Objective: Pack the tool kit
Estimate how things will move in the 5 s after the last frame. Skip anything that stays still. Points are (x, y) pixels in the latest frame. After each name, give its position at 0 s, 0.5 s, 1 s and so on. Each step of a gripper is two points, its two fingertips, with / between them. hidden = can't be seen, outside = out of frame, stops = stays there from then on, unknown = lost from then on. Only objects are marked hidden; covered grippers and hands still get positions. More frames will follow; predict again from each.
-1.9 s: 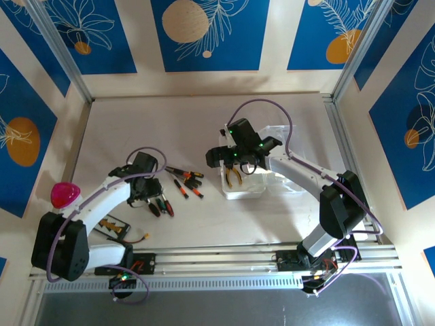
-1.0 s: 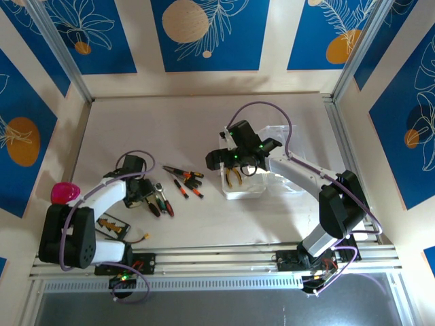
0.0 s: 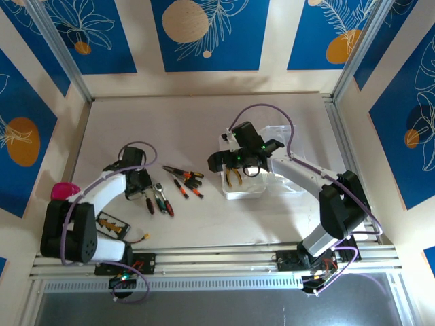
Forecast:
dark-handled ratchet: (147, 199) (171, 174) (192, 160) (205, 157) (235, 160) (258, 164) (264, 166) (268, 165) (273, 164) stops
robot's left gripper: (141, 186)/(142, 185) (157, 153)/(157, 153) (191, 141)/(191, 141) (197, 139)/(198, 139) (156, 141)/(178, 136) (150, 156)/(173, 152) (150, 157)/(173, 152) (153, 177)/(173, 173) (169, 186)/(180, 185) (172, 184)/(182, 184) (174, 184)/(175, 184)
robot's right gripper: (212, 165)/(233, 160) (202, 166)/(220, 159) (194, 164)/(208, 159) (199, 159)/(199, 159) (234, 156)/(237, 156) (262, 167)/(265, 167) (259, 168)/(271, 165) (229, 161)/(253, 153) (224, 163)/(247, 154) (226, 162)/(249, 155) (228, 163)/(251, 156)

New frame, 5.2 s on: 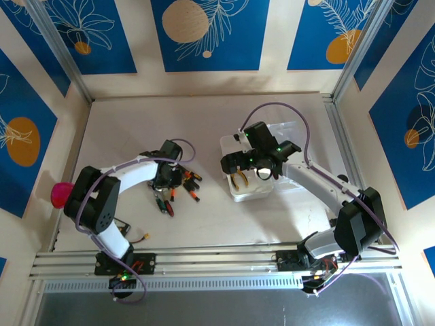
orange and black screwdriver: (173, 186) (193, 162) (213, 138) (218, 135) (232, 135) (273, 138) (284, 155) (287, 156) hidden (289, 157) (289, 157)
robot's left gripper: (173, 184)/(174, 184) (187, 151)/(187, 151) (214, 137)/(214, 137) (218, 136)/(218, 136) (218, 137)/(225, 135) (174, 139)/(197, 138) (163, 161)/(187, 160) (164, 165)/(187, 164) (167, 175)/(185, 173) (180, 170)/(196, 169) (187, 170)/(202, 171)
robot's right gripper: (226, 165)/(248, 158) (220, 165)/(238, 158) (212, 157)/(224, 154) (213, 149)/(218, 148) (228, 144)/(229, 144) (273, 151)/(274, 151) (286, 162)/(287, 162) (287, 163)/(294, 161) (264, 160)/(287, 153) (257, 161)/(280, 154) (256, 162)/(279, 155)

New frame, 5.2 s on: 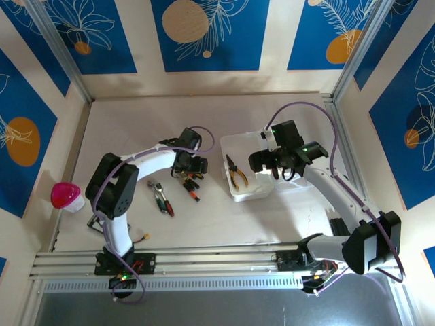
file with yellow and black handle: (187, 168) (189, 165) (192, 164) (196, 163) (192, 166) (194, 168) (198, 168) (199, 168) (214, 156) (234, 141) (240, 141)
orange and black screwdriver: (188, 189) (188, 189) (188, 189) (188, 189) (187, 190) (184, 192) (181, 194) stops
robot's left gripper: (188, 170)/(203, 170) (191, 167)/(206, 168) (191, 169)/(202, 170) (197, 164)/(208, 166) (192, 169)/(205, 172) (190, 172)/(203, 175) (194, 173)/(200, 174) (196, 173)/(198, 173) (208, 160)/(209, 160) (232, 148)/(232, 148) (238, 149)/(238, 149)
robot's right gripper: (256, 162)/(279, 155) (256, 163)/(279, 156) (257, 163)/(280, 157) (257, 163)/(279, 157) (257, 165)/(280, 158) (257, 165)/(280, 159) (257, 165)/(279, 159) (257, 165)/(280, 159) (255, 158)/(276, 155) (242, 140)/(255, 142) (238, 135)/(242, 136)

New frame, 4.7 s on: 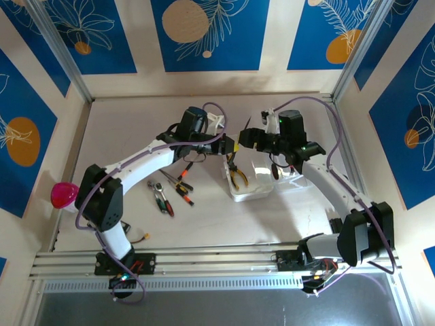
file with yellow and black handle: (239, 141) (241, 141) (279, 137) (298, 140) (301, 147) (301, 148) (302, 148) hidden hidden hidden hidden
robot's left gripper: (236, 149)/(237, 149) (238, 148)/(239, 148) (183, 142)/(203, 141) (170, 157)/(192, 157) (171, 159)/(192, 158) (171, 162)/(192, 161) (162, 173)/(184, 171) (144, 183)/(162, 178) (146, 186)/(158, 182) (147, 185)/(153, 183) (148, 183)/(151, 182)
robot's right gripper: (239, 137)/(249, 139) (240, 135)/(240, 135) (276, 133)/(276, 133) (303, 132)/(303, 132) (301, 141)/(301, 141) (297, 143)/(304, 141) (268, 145)/(293, 137) (254, 155)/(277, 150) (251, 157)/(274, 152) stops

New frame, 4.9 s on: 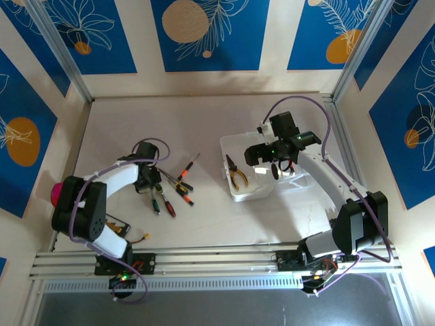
green-handled ratchet: (154, 198) (152, 179) (205, 162) (222, 157) (225, 156) (249, 154) (261, 158) (262, 161) stops
robot's left gripper: (148, 183)/(152, 182) (148, 161)/(151, 160) (205, 144)/(207, 143) (222, 133)/(223, 133) (225, 132)/(226, 131) (181, 136)/(202, 134) (164, 156)/(187, 155) (163, 159)/(186, 157) (157, 176)/(179, 174) (157, 188)/(175, 185) (170, 192)/(183, 192)
robot's right gripper: (250, 158)/(273, 152) (248, 158)/(270, 153) (227, 160)/(244, 154) (216, 162)/(229, 159) (218, 156)/(219, 156) (246, 156)/(249, 156) (262, 164)/(266, 164) (261, 165)/(269, 163) (245, 158)/(269, 152) (237, 158)/(261, 151) (236, 158)/(259, 152)

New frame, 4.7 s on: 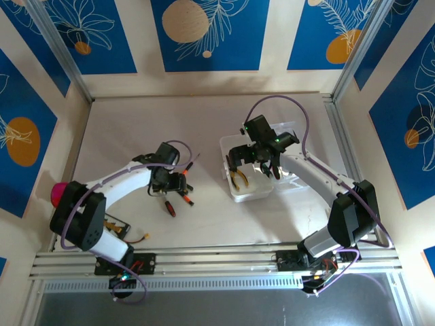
orange and black screwdriver: (181, 194) (183, 192) (185, 191) (184, 191) (180, 191) (172, 190) (161, 190) (179, 166) (207, 140) (218, 137) (256, 144)
robot's left gripper: (165, 188)/(180, 186) (174, 191)/(187, 191) (179, 189)/(187, 189) (176, 190)/(184, 190) (175, 189)/(183, 189) (175, 189)/(178, 189) (161, 188)/(162, 188) (179, 164)/(180, 164) (212, 136)/(212, 136) (211, 138)/(215, 137) (158, 142)/(182, 140)
robot's right gripper: (236, 158)/(260, 152) (236, 158)/(259, 152) (238, 159)/(261, 153) (238, 161)/(262, 155) (238, 160)/(262, 155) (239, 160)/(262, 154) (239, 159)/(262, 154) (228, 156)/(248, 152) (213, 154)/(225, 151) (212, 148)/(212, 148) (264, 145)/(264, 145)

